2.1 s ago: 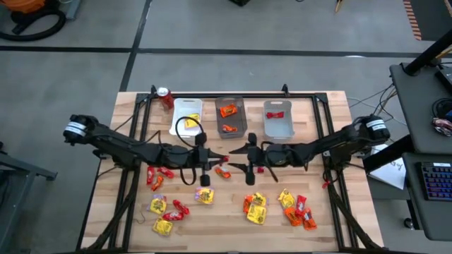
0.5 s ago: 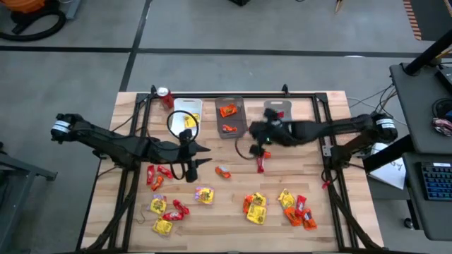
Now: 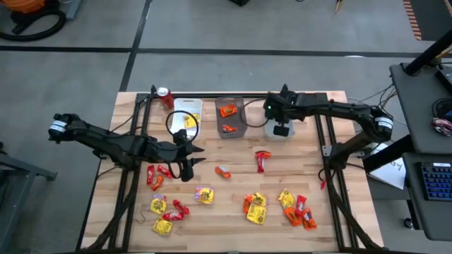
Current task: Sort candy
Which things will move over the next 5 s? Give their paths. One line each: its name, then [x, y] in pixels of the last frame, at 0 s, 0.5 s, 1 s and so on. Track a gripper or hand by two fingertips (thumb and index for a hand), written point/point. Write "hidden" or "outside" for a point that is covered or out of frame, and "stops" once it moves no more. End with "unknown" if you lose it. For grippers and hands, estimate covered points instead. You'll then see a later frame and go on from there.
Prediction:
robot's left gripper: [204, 151]/[205, 158] [204, 152]/[206, 159] [206, 154]/[207, 161] [206, 154]/[207, 161] [203, 176]/[202, 183] [185, 195]/[185, 204] [164, 199]/[169, 204] [161, 200]/[168, 205] [161, 200]/[166, 204] [168, 202]/[168, 202] [175, 198]/[175, 198]
robot's right gripper: [279, 115]/[279, 114] [281, 116]/[281, 115] [280, 117]/[280, 114] [275, 114]/[278, 107] [268, 135]/[270, 128] [266, 157]/[266, 150] stops

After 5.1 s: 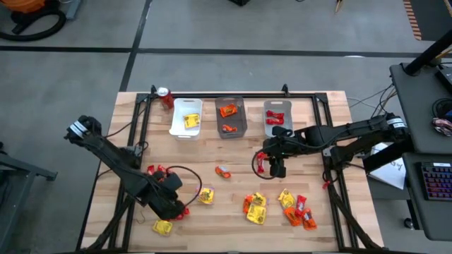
robot's left gripper: [177, 195]/[177, 195] [180, 185]/[180, 185] [186, 144]/[186, 144] [187, 112]/[187, 112] [189, 113]/[189, 113] [190, 112]/[190, 113] [188, 113]/[191, 116] [204, 134]/[205, 137] [208, 155]/[208, 159] [208, 148]/[209, 152] [207, 145]/[208, 149]
robot's right gripper: [264, 159]/[265, 152] [264, 159]/[265, 152] [264, 159]/[265, 152] [263, 159]/[264, 152] [263, 159]/[264, 152] [263, 159]/[264, 152] [263, 159]/[264, 152] [266, 166]/[269, 160] [280, 177]/[284, 173] [273, 169]/[279, 164] [260, 169]/[267, 164]

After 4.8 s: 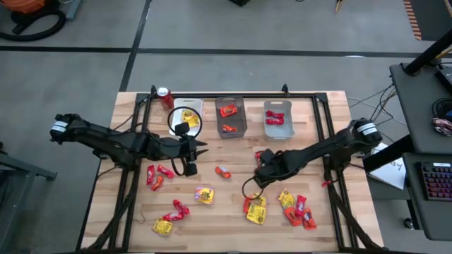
red wrapped candy: [261, 164] hidden hidden hidden hidden hidden [273, 116] hidden hidden hidden hidden
robot's left gripper: [207, 145]/[208, 149] [206, 145]/[207, 149] [206, 145]/[207, 149] [207, 147]/[208, 151] [207, 149]/[208, 152] [207, 151]/[208, 155] [207, 151]/[208, 155] [207, 151]/[208, 155] [207, 152]/[208, 156] [207, 160]/[208, 164] [211, 166]/[210, 176]
robot's right gripper: [265, 172]/[272, 167] [258, 168]/[265, 163] [258, 169]/[261, 167] [258, 169]/[258, 169] [249, 159]/[250, 158] [265, 123]/[265, 123] [285, 119]/[285, 118] [286, 117]/[289, 116] [285, 117]/[289, 115] [278, 122]/[282, 119] [270, 150]/[272, 146]

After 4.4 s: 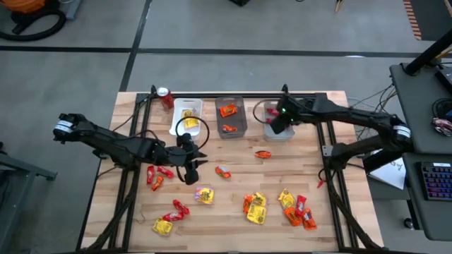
orange wrapped candy: [223, 172] [223, 173] [223, 173] [223, 174] [224, 173] [225, 162] [224, 114] [229, 116] [234, 121] stops
hand on the right: outside outside outside outside outside outside outside [161, 12]/[163, 17] outside outside [383, 16]/[378, 20]
robot's left gripper: [207, 157]/[207, 161] [210, 166]/[210, 174] [220, 172]/[219, 184] [223, 168]/[223, 179] [223, 171]/[223, 175] [225, 161]/[225, 163] [226, 114]/[226, 116] [227, 112]/[228, 114] [227, 113]/[229, 118] [229, 125]/[231, 133] [217, 147]/[217, 155]
robot's right gripper: [280, 119]/[284, 117] [270, 145]/[272, 141] [269, 156]/[271, 152] [268, 157]/[270, 152] [267, 157]/[269, 153] [266, 158]/[268, 153] [266, 158]/[268, 154] [266, 158]/[268, 154] [266, 158]/[268, 153] [268, 168]/[270, 164] [279, 185]/[282, 181]

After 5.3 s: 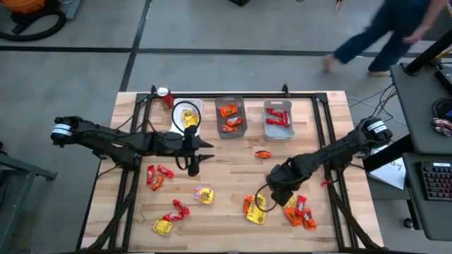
yellow candy packet: [287, 199] hidden hidden hidden [249, 188] [241, 194] [242, 200] [242, 198] [232, 183] [215, 157] [186, 114]
hand on the right: [410, 37]/[405, 42] outside outside outside outside outside outside [165, 35]/[167, 41] [253, 31]/[251, 37] [323, 27]/[320, 33] [366, 25]/[363, 28]
robot's left gripper: [214, 147]/[214, 155] [215, 148]/[215, 156] [216, 147]/[217, 155] [216, 152]/[217, 160] [215, 166]/[213, 174] [228, 173]/[224, 185] [244, 192]/[237, 202] [241, 197]/[241, 197] [237, 194]/[237, 194] [205, 147]/[205, 147] [184, 118]/[184, 118]
robot's right gripper: [287, 195]/[290, 191] [288, 197]/[291, 193] [283, 189]/[283, 189] [274, 179]/[274, 179] [249, 184]/[249, 184] [241, 192]/[241, 192] [241, 196]/[241, 196] [240, 195]/[240, 195] [240, 188]/[238, 183] [243, 172]/[243, 164] [243, 172]/[243, 164]

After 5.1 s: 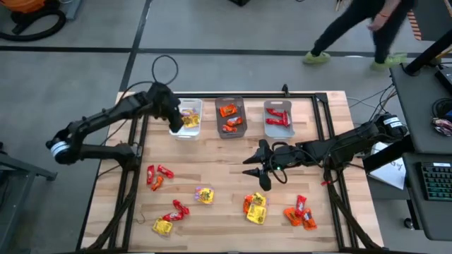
red wrapped candy: [300, 205] [300, 205] [300, 205] [300, 205] [300, 205] [300, 205] [300, 205] hidden hidden [284, 183] [279, 144]
robot's left gripper: [183, 117]/[183, 117] [184, 118]/[184, 119] [181, 115]/[184, 118] [188, 118]/[190, 121] [198, 134]/[200, 139] [199, 138]/[200, 143] [199, 138]/[200, 143] [200, 137]/[202, 142] [201, 137]/[203, 142] [202, 137]/[204, 142] [208, 143]/[210, 147]
robot's right gripper: [243, 172]/[243, 164] [243, 172]/[243, 164] [243, 172]/[244, 164] [245, 174]/[246, 167] [259, 186]/[262, 181] [286, 195]/[291, 191] [299, 202]/[308, 199] [297, 206]/[306, 203] [291, 196]/[295, 195] [284, 181]/[286, 180] [278, 142]/[280, 141]

